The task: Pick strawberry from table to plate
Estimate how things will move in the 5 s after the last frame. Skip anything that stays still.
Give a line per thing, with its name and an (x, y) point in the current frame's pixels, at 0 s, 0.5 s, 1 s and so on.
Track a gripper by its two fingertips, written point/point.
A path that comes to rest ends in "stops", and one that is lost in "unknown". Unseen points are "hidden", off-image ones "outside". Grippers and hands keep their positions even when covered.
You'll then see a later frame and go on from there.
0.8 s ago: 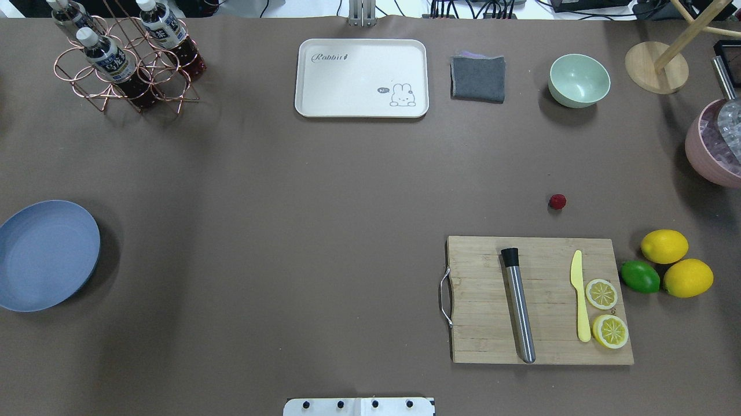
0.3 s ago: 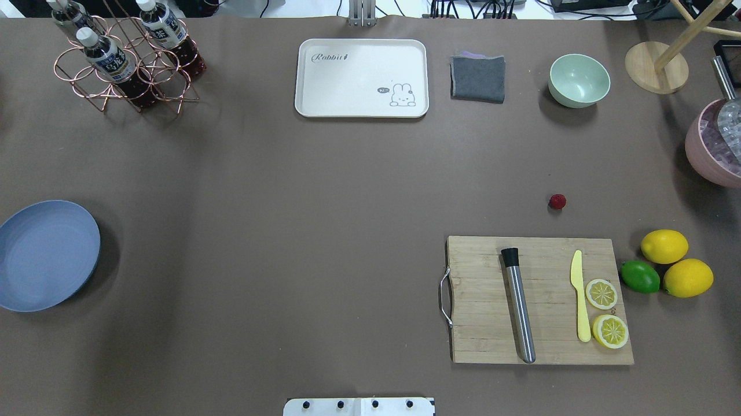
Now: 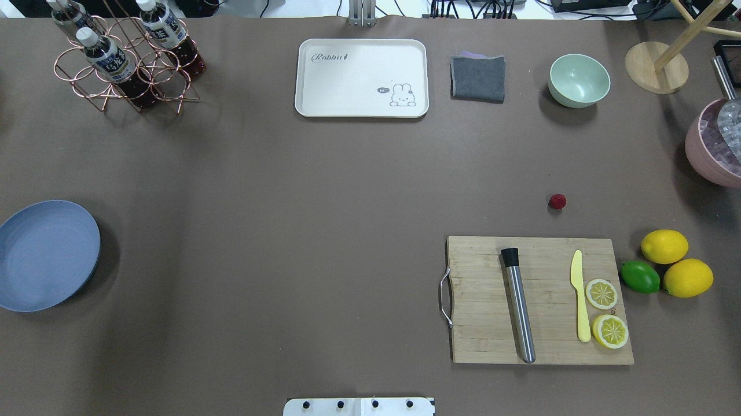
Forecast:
blue plate: (44, 255) (44, 255) (44, 255) (44, 255) (44, 255) (44, 255) (49, 258) (115, 256) (221, 249) (326, 242) (379, 240)
robot's left gripper: outside outside outside outside outside outside outside/(2, 253) (17, 241)/(19, 242) (121, 216)/(123, 216) (285, 241)/(288, 240) (329, 249)/(332, 249)
robot's right gripper: outside outside outside outside outside outside outside outside outside (685, 158)/(724, 156) (600, 175)/(639, 176)

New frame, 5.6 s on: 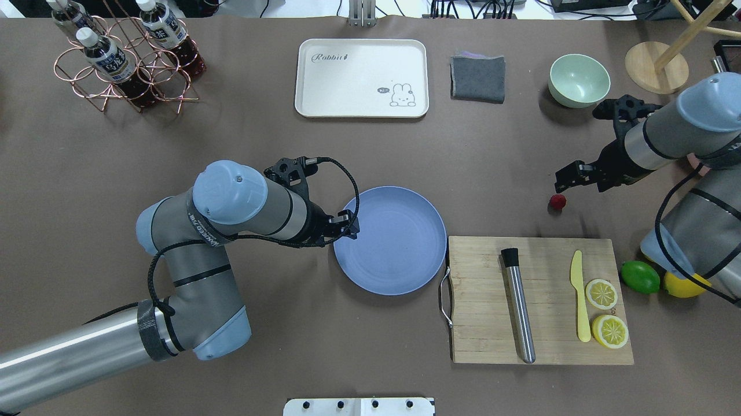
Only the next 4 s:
red strawberry: (557, 202) (546, 195) (536, 188) (507, 193) (460, 210) (414, 227) (389, 243) (394, 247) (394, 247)
robot's left gripper: (318, 247)/(351, 239) (308, 244)/(348, 234) (304, 238)/(344, 227) (233, 203)/(273, 193) (137, 177)/(178, 175) (109, 167)/(151, 166) (93, 161)/(135, 161) (7, 134)/(51, 140) outside
robot's right gripper: (552, 194)/(590, 193) (545, 203)/(580, 201) (543, 202)/(556, 202) (481, 185)/(494, 186) (394, 213)/(408, 215) (378, 235)/(392, 236) (381, 225)/(409, 228) (481, 159)/(521, 166) (693, 133)/(731, 130)

